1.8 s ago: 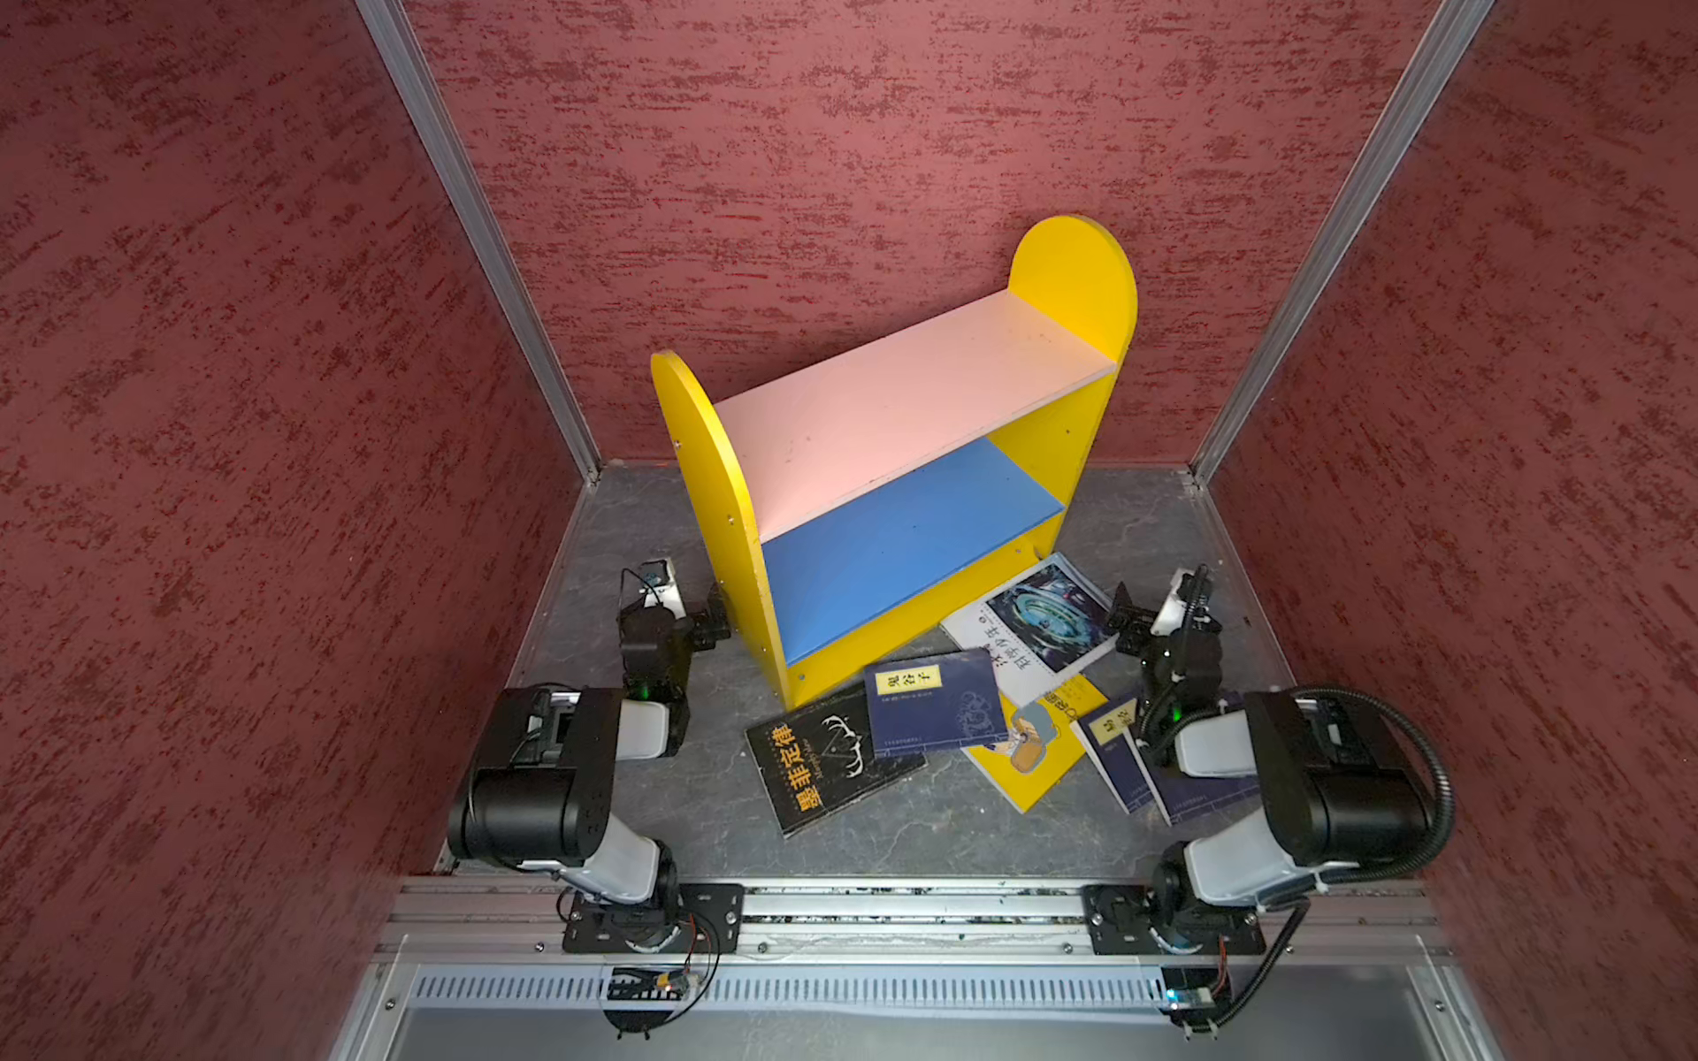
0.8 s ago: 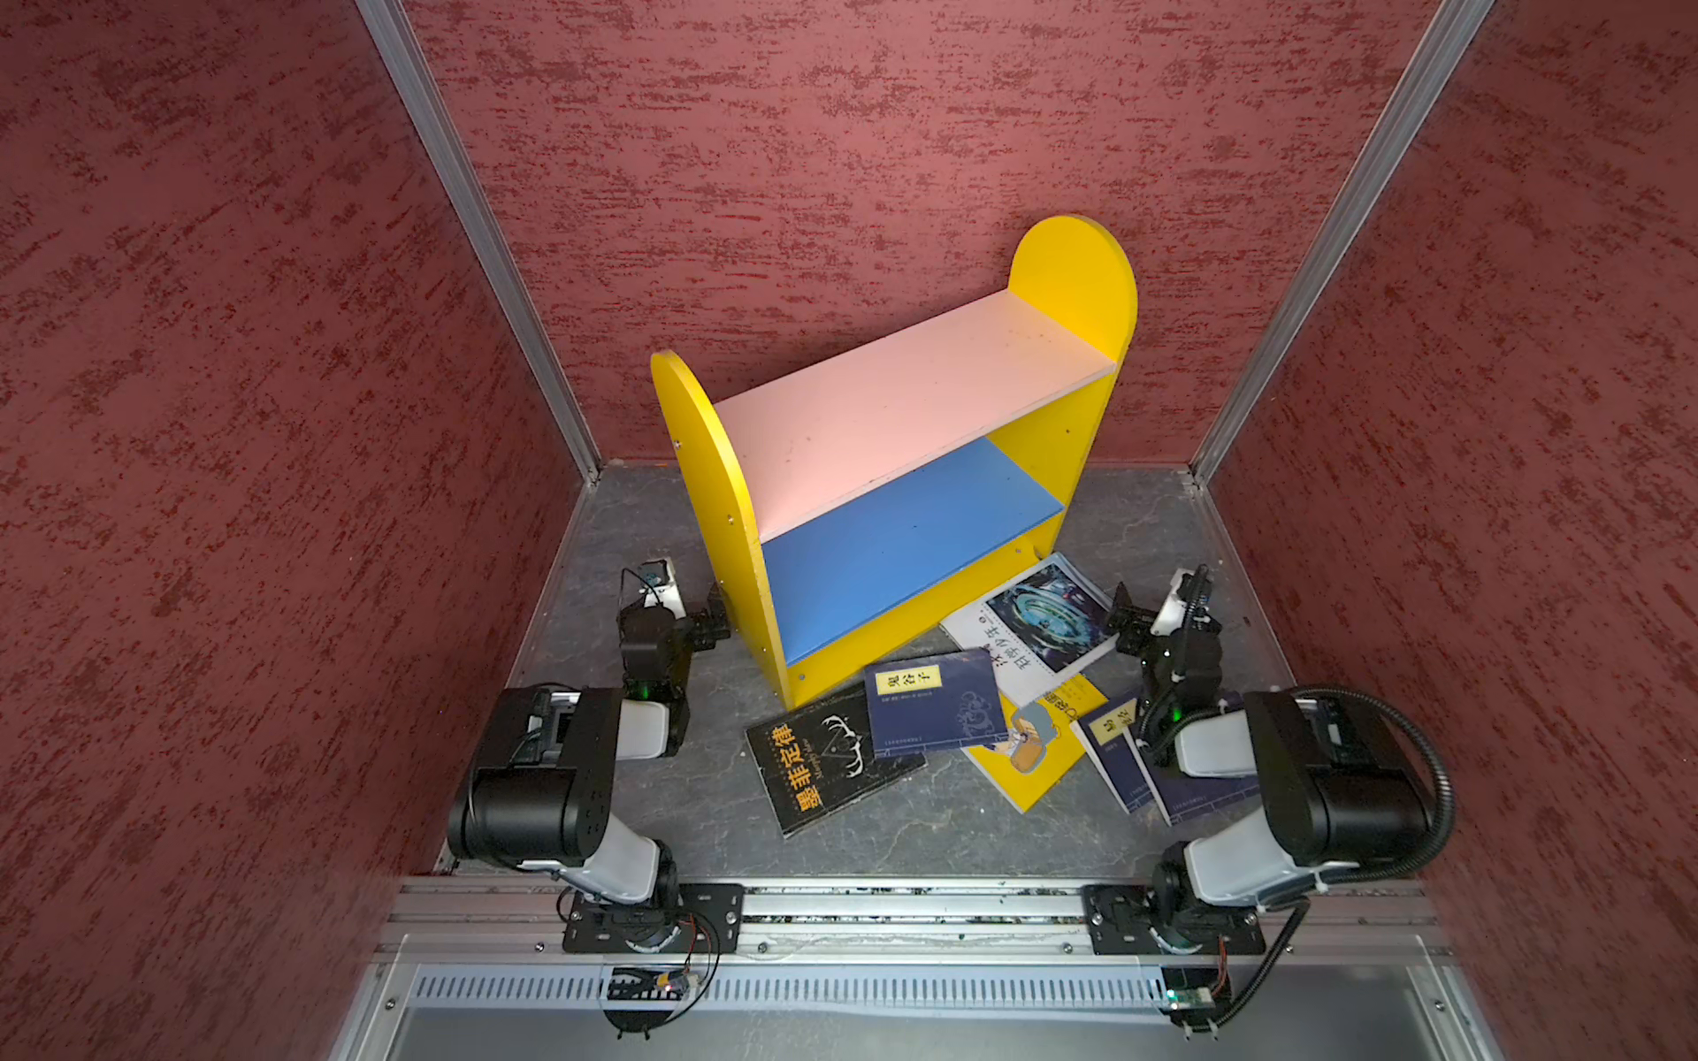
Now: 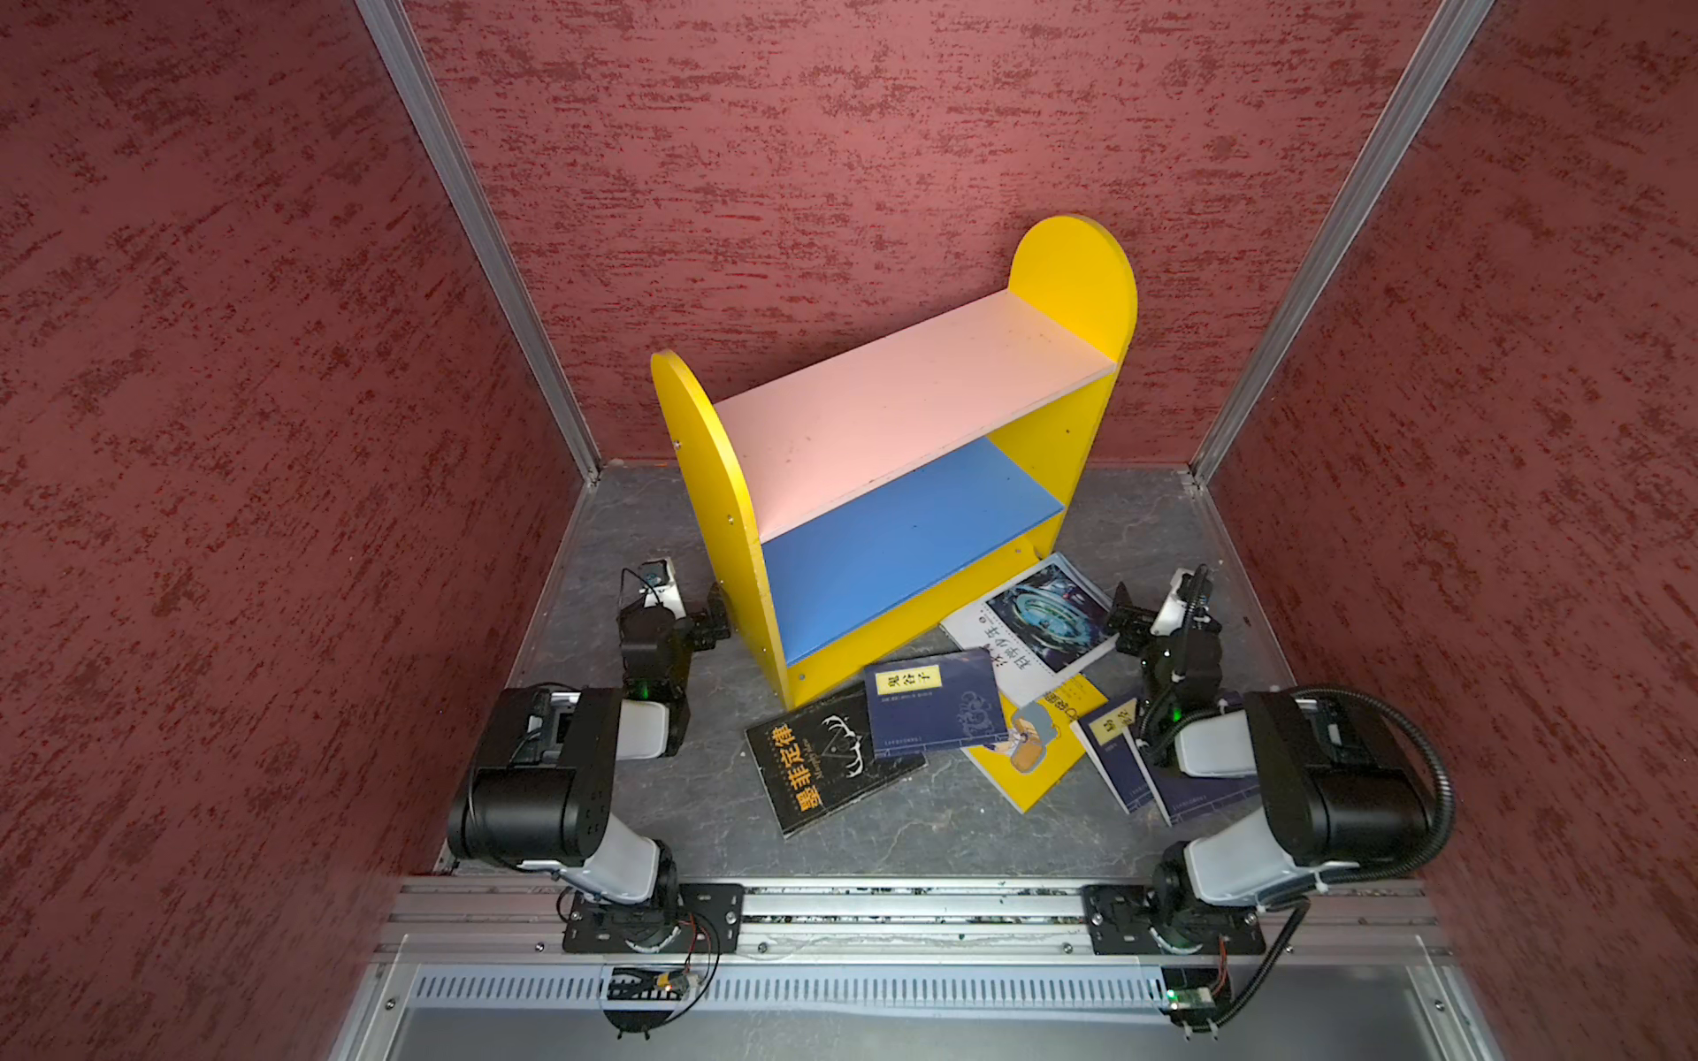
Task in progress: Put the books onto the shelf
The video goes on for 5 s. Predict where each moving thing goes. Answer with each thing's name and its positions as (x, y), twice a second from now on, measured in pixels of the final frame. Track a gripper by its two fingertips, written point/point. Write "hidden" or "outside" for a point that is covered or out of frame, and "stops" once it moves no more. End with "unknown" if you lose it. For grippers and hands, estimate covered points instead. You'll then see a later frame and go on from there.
yellow shelf with pink and blue boards: (899, 469) (899, 469) (899, 469) (899, 469) (899, 469) (929, 451) (950, 438) (950, 438) (950, 438) (950, 438) (937, 422)
robot's left gripper: (653, 595)/(715, 587) (653, 595)/(715, 587) (650, 593)/(713, 584) (643, 563)/(713, 538) (747, 661)/(801, 625) (812, 625)/(863, 595) (810, 609)/(875, 599) (820, 661)/(879, 661) (876, 676)/(933, 694) (905, 631)/(970, 670) (828, 585)/(894, 608)
robot's right gripper: (1123, 586)/(1186, 602) (1123, 586)/(1186, 602) (1120, 569)/(1184, 582) (1101, 526)/(1139, 555) (987, 516)/(1009, 545) (988, 513)/(1012, 548) (1032, 543)/(1066, 590) (1035, 556)/(1072, 605) (1036, 546)/(1075, 594) (1061, 567)/(1100, 617) (1078, 584)/(1114, 635)

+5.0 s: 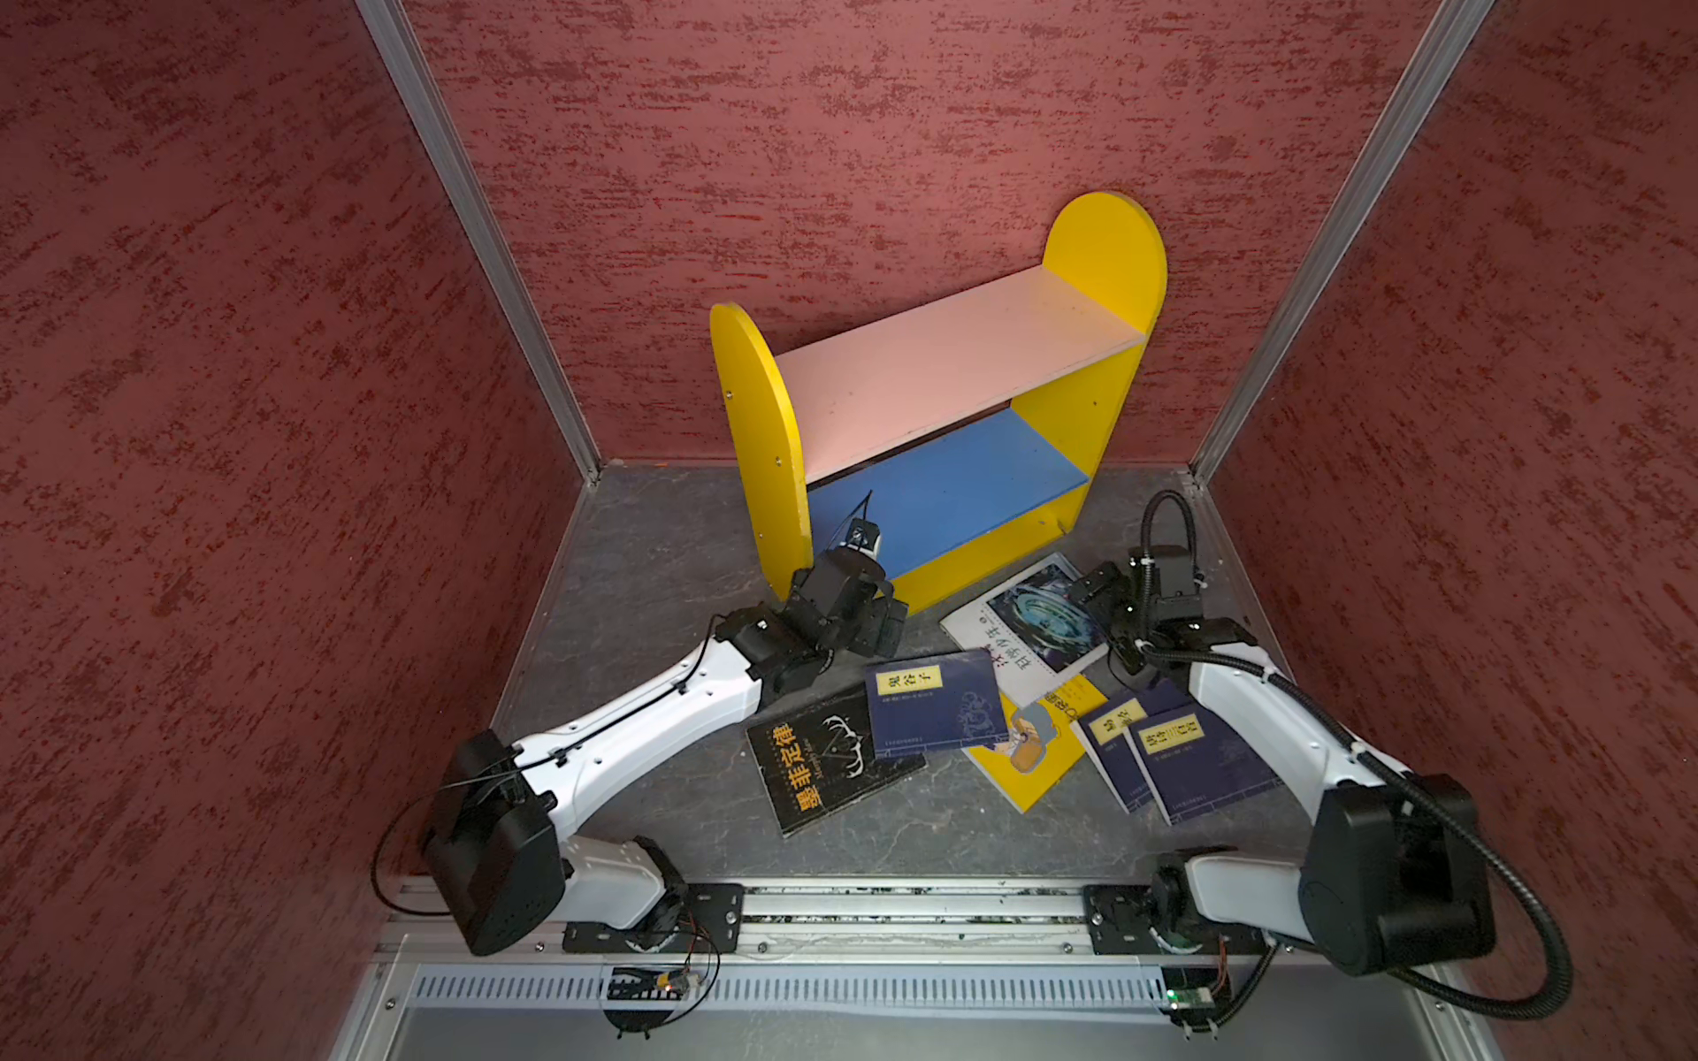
white book with galaxy picture: (1035, 626) (1035, 626) (1028, 623) (1047, 606) (1067, 539) (1025, 481) (949, 498) (873, 515) (859, 507) stops
robot's left gripper: (828, 585)/(894, 608) (798, 563)/(863, 582) (788, 558)/(855, 570) (807, 555)/(873, 559) (808, 526)/(873, 529) (760, 499)/(827, 501) (711, 508)/(779, 507) (705, 520)/(773, 515) (691, 534)/(755, 519) (678, 547)/(740, 523) (674, 551)/(735, 524)
robot's right gripper: (1078, 584)/(1114, 635) (1090, 612)/(1123, 659) (1081, 624)/(1099, 651) (1094, 608)/(1095, 611) (1143, 519)/(1143, 521) (1052, 445)/(1052, 447) (977, 453)/(977, 455) (929, 515)/(930, 517) (904, 499)/(905, 501) (880, 514)/(890, 541) (973, 471)/(993, 501)

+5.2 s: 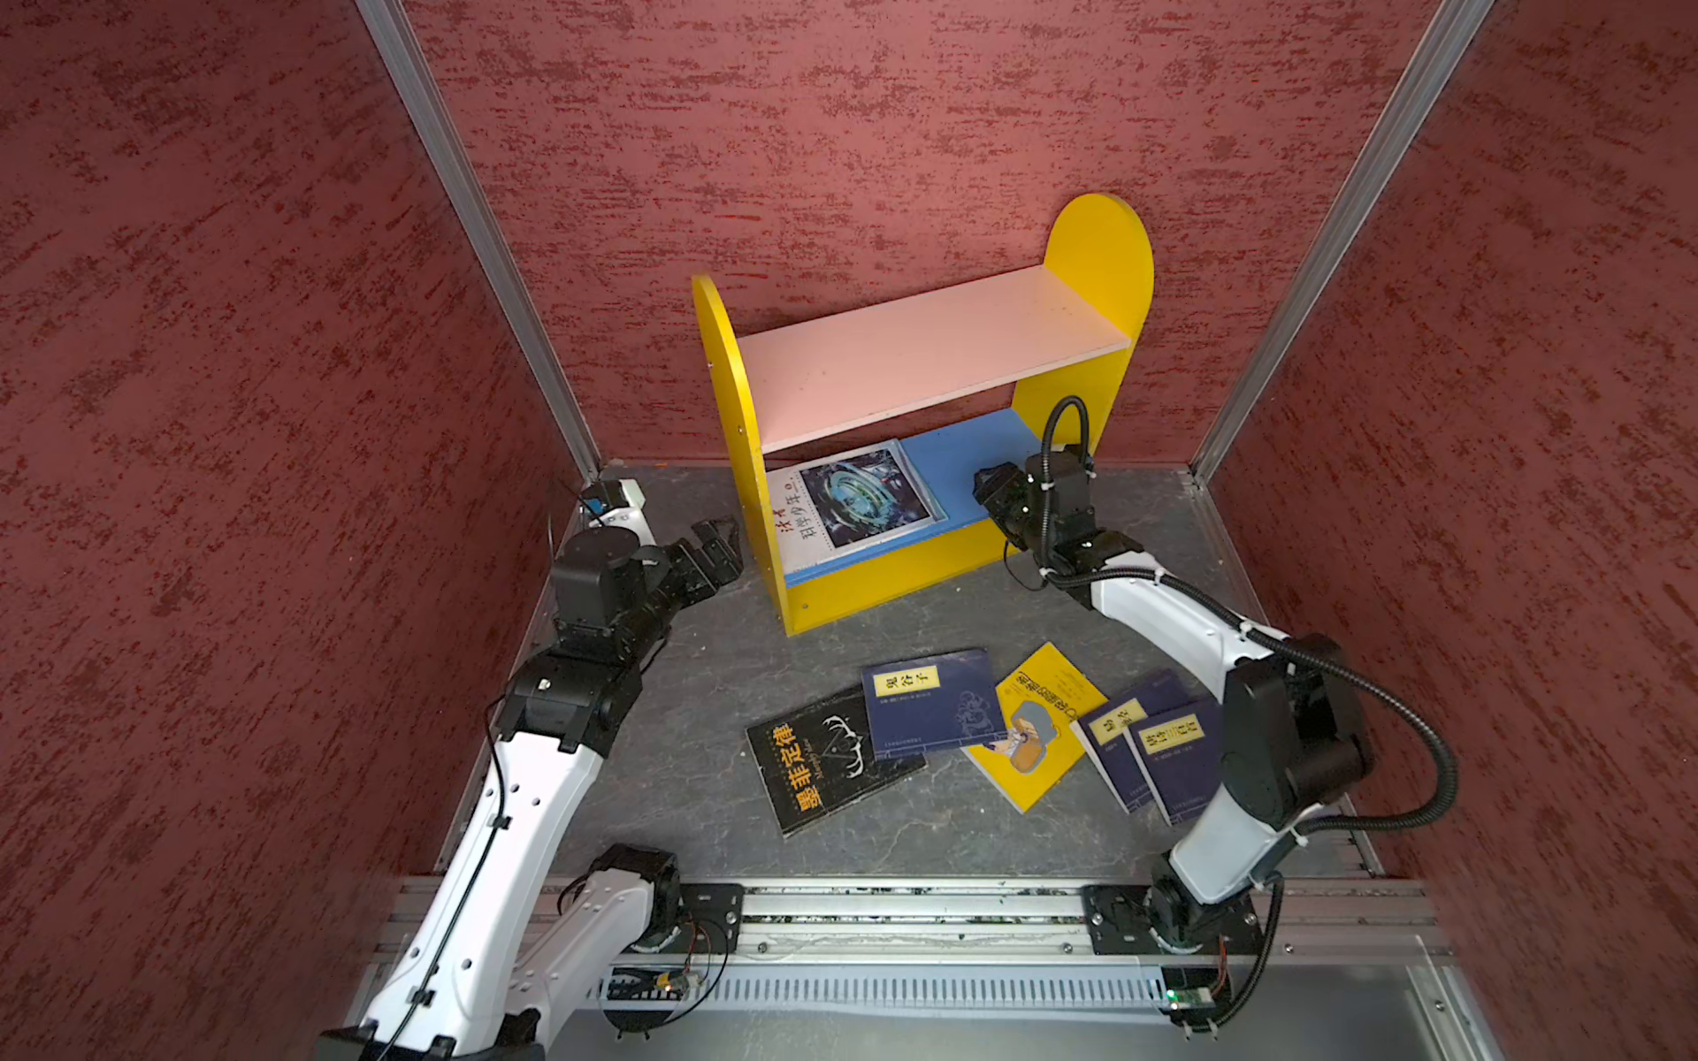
robot's left gripper: (672, 549)/(733, 521) (678, 553)/(736, 520) (672, 552)/(731, 518) (669, 542)/(728, 508) (666, 543)/(723, 508) (654, 543)/(712, 507) (658, 547)/(715, 513) (647, 550)/(705, 517) stops
robot's right gripper: (977, 475)/(998, 500) (952, 482)/(980, 497) (923, 496)/(943, 512) (939, 480)/(942, 500) (941, 458)/(940, 478) (946, 465)/(940, 488) (947, 483)/(942, 507) (894, 508)/(898, 525) (899, 509)/(901, 516) (904, 517)/(905, 519) (908, 527)/(909, 529)

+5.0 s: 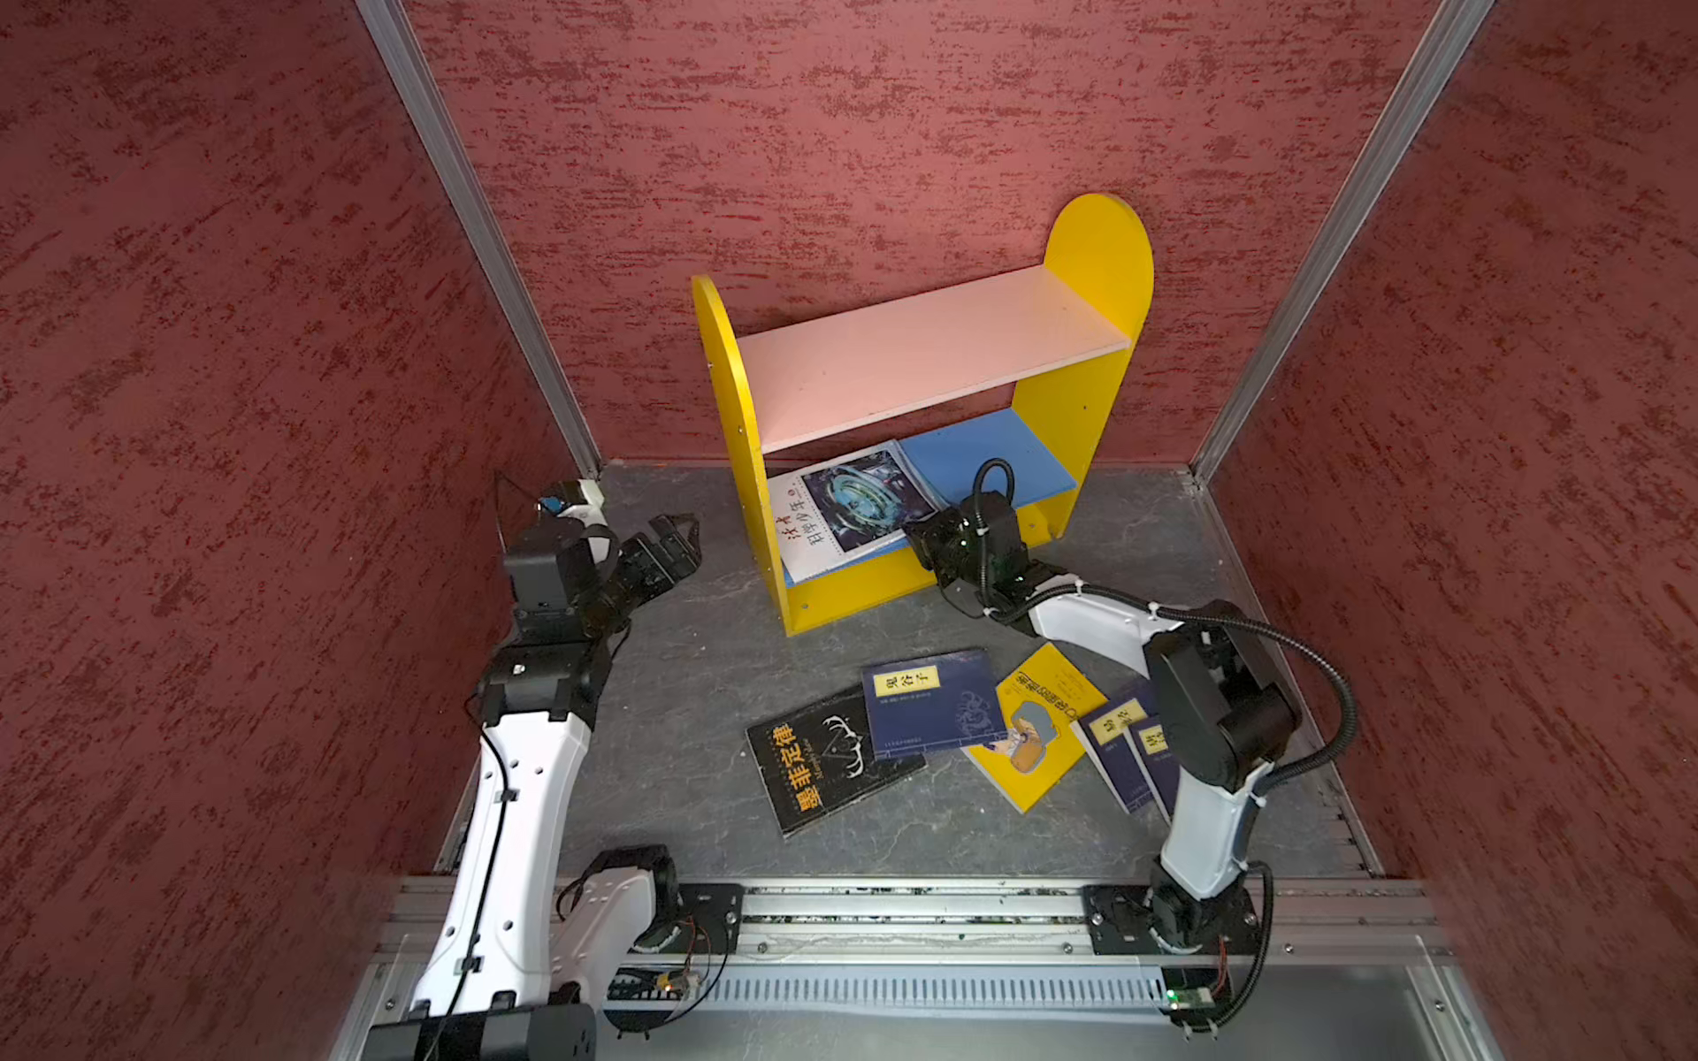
robot's left gripper: (637, 552)/(694, 520) (661, 558)/(714, 529) (695, 571)/(751, 547) (729, 577)/(784, 556) (749, 585)/(807, 567) (753, 594)/(811, 569) (746, 600)/(803, 570) stops
robot's right gripper: (907, 527)/(907, 528) (898, 529)/(899, 531) (899, 530)/(900, 532) (901, 532)/(902, 534) (900, 532)/(901, 534) (900, 533)/(901, 535) (900, 533)/(901, 535) (894, 524)/(904, 543) (935, 526)/(953, 547) (939, 524)/(944, 530) (936, 531)/(939, 534)

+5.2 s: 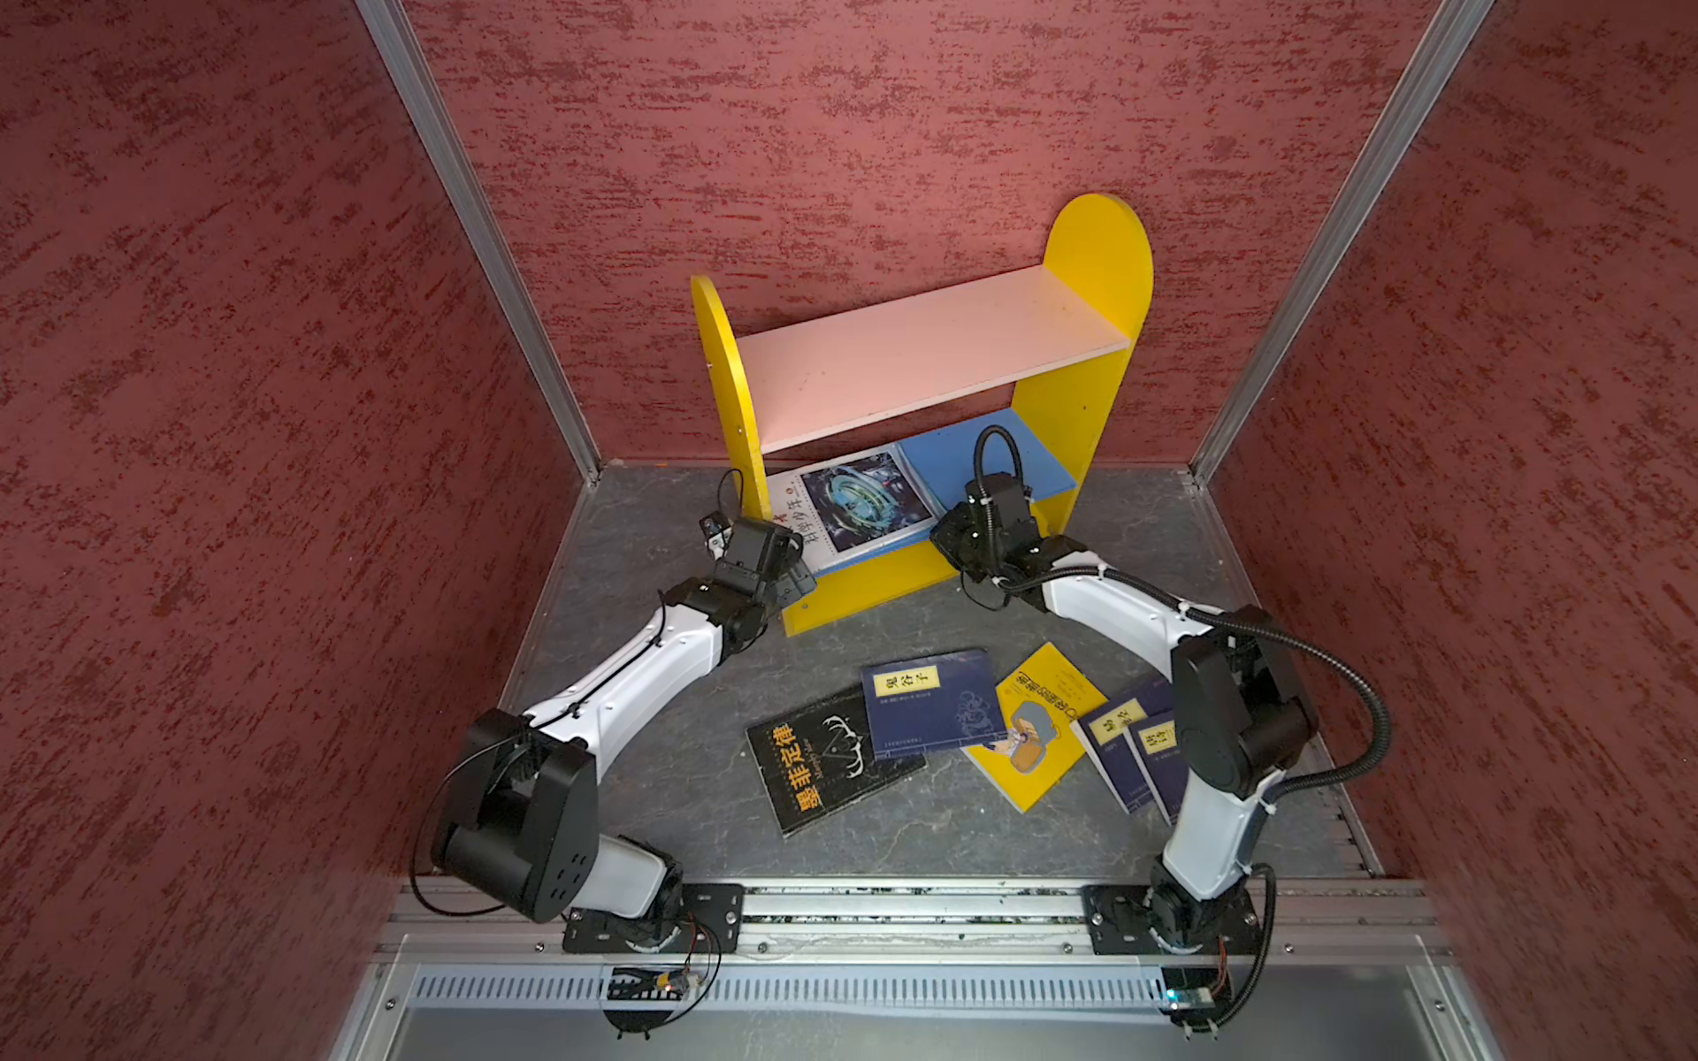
navy book with yellow label: (934, 703) (934, 703) (934, 703) (934, 703) (933, 703) (930, 701) (946, 686) (989, 649) (1040, 640) stops
robot's left gripper: (737, 601)/(793, 568) (752, 577)/(812, 561) (790, 634)/(849, 638) (825, 702)/(884, 702) (853, 726)/(914, 725) (866, 714)/(926, 711) (859, 698)/(915, 687) (831, 675)/(887, 659) (779, 704)/(837, 680) (743, 756)/(798, 722) (747, 780)/(793, 748)
robot's right gripper: (934, 529)/(940, 535) (951, 510)/(976, 536) (974, 573)/(1014, 603) (964, 655)/(1007, 674) (949, 673)/(990, 685) (941, 672)/(970, 684) (945, 659)/(956, 667) (1019, 620)/(1023, 624) (1099, 607)/(1127, 636) (1026, 575)/(1061, 592) (909, 681)/(943, 684)

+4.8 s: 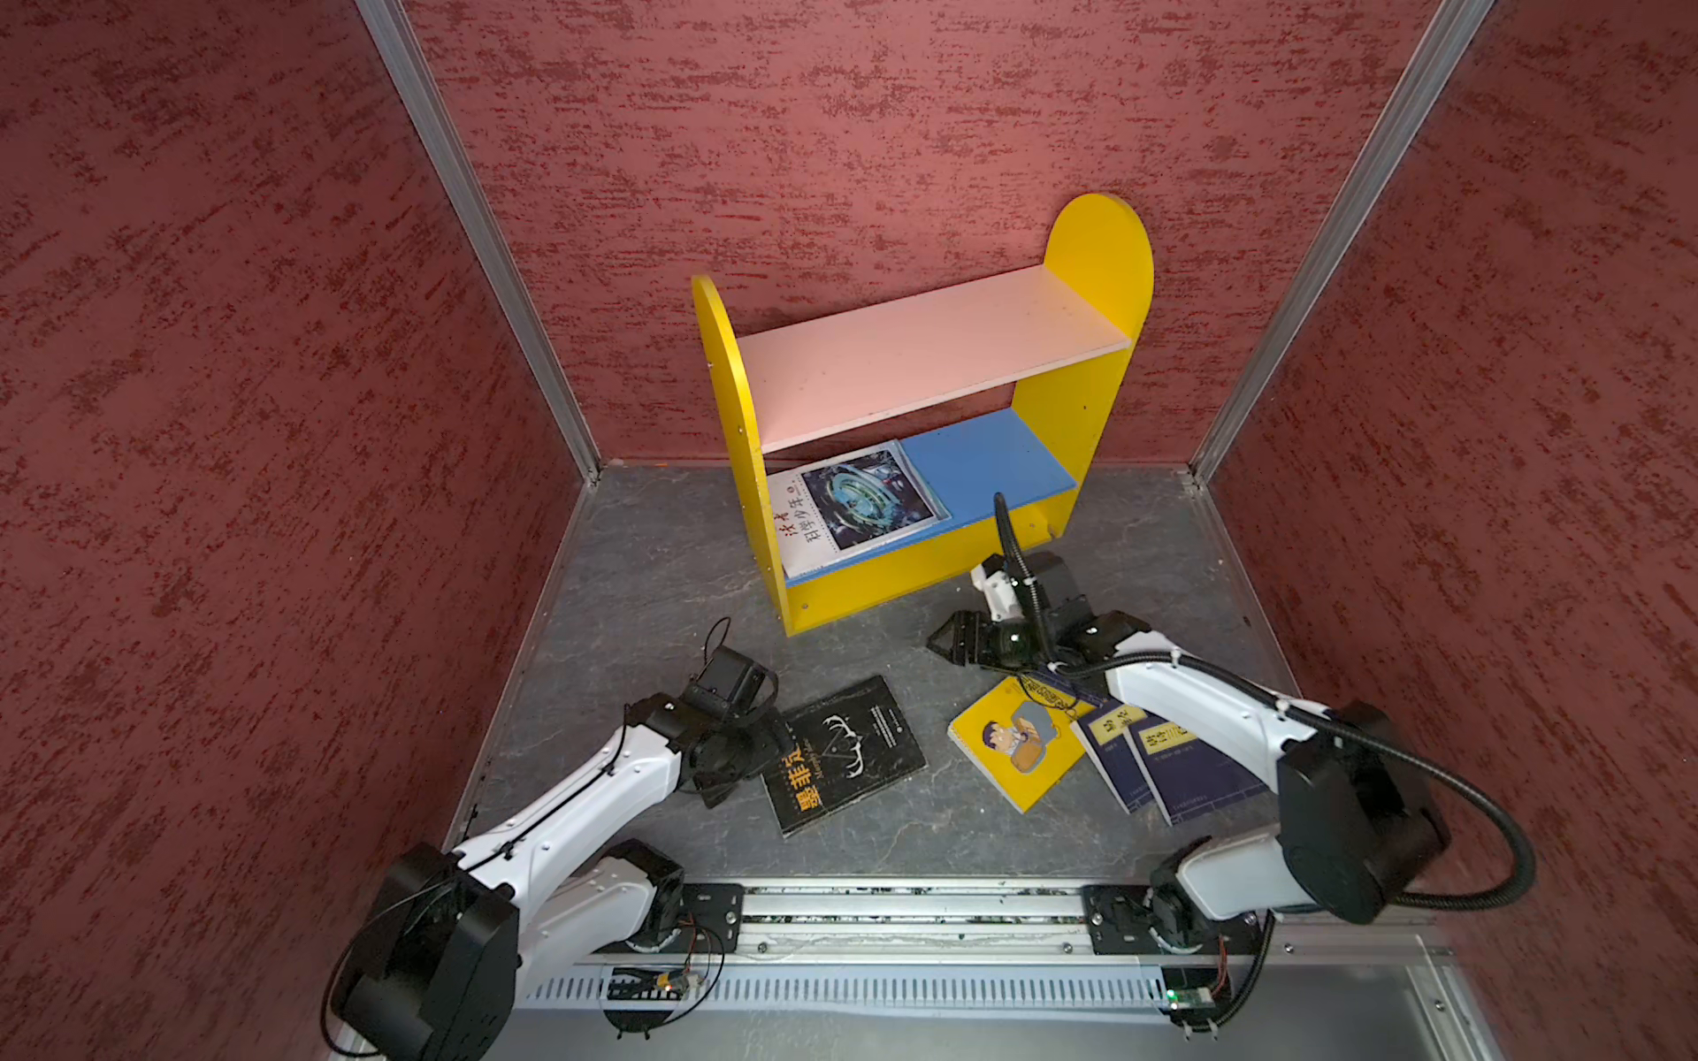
black book with orange title: (833, 753) (838, 751) (852, 743) (860, 716) (859, 682) (857, 668) (857, 666) (887, 642) (943, 582) (947, 541) (947, 517)
robot's left gripper: (738, 782)/(789, 747) (761, 763)/(795, 743) (786, 748)/(793, 745) (810, 704)/(814, 701) (809, 688)/(811, 682) (808, 679)/(809, 673) (810, 683)/(811, 677) (789, 686)/(808, 630) (808, 605)/(837, 561) (842, 587)/(865, 553) (885, 581)/(905, 549)
robot's right gripper: (929, 644)/(963, 651) (898, 686)/(922, 687) (875, 682)/(889, 681) (896, 618)/(931, 627) (951, 641)/(974, 679) (931, 631)/(946, 672) (898, 641)/(903, 656) (918, 614)/(920, 620) (985, 552)/(986, 557) (1002, 514)/(1002, 520) (1006, 501)/(1005, 507)

